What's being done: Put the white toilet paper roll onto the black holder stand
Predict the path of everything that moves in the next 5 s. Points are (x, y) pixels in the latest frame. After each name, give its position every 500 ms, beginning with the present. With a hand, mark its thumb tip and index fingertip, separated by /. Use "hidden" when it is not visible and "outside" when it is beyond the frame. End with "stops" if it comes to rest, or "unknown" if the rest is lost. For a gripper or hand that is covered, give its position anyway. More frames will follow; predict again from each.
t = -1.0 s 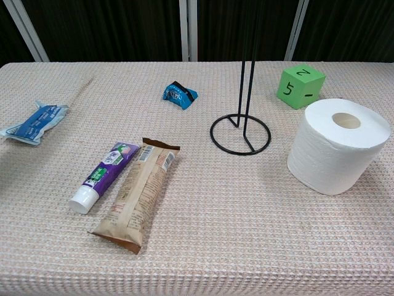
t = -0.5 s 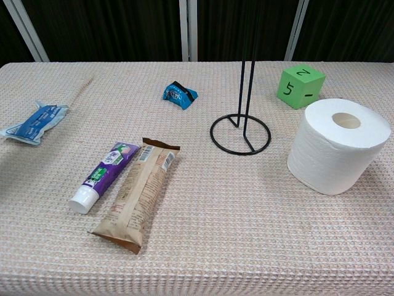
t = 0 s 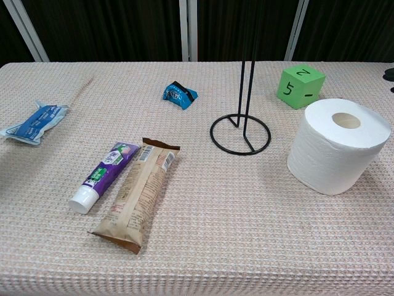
white toilet paper roll: (337, 146) (337, 146) (333, 144) (337, 135) (345, 110) hidden hidden (266, 0) hidden (272, 2) (258, 45)
black five-fingered robot hand: (393, 142)/(385, 72) (360, 159)/(352, 90) (344, 154)/(333, 92) (348, 144)/(333, 87) (363, 119)/(348, 60) outside outside outside outside outside outside

